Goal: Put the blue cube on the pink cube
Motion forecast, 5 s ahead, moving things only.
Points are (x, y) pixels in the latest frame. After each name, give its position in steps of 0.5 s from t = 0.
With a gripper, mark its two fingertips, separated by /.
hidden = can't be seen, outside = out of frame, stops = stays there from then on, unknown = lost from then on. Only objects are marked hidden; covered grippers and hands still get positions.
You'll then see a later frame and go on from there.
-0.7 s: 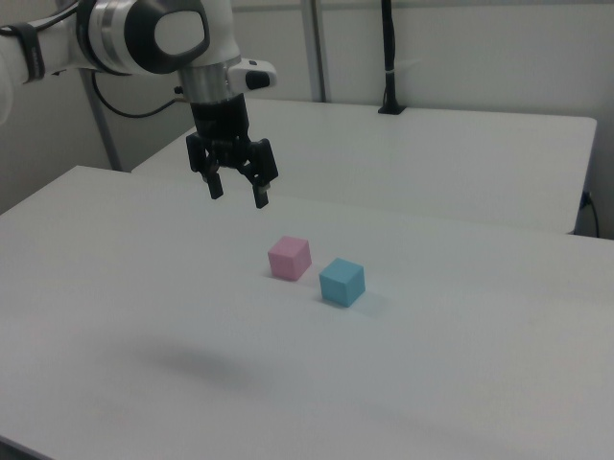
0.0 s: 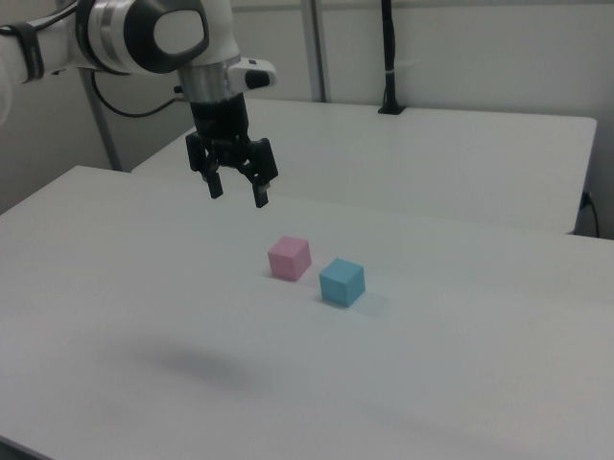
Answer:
blue cube: (342, 282) (342, 282) (342, 282) (343, 282) (343, 282) (333, 270) (307, 236) (292, 232) (283, 233) stops
gripper: (262, 205)/(221, 197) (272, 205)/(231, 197) (333, 246)/(295, 237) (356, 268)/(319, 260) (360, 286)/(325, 278) (349, 287)/(327, 280) (322, 242)/(301, 237) (288, 235)/(267, 231) (296, 227)/(264, 221) (272, 198)/(240, 193) (235, 194)/(200, 185)

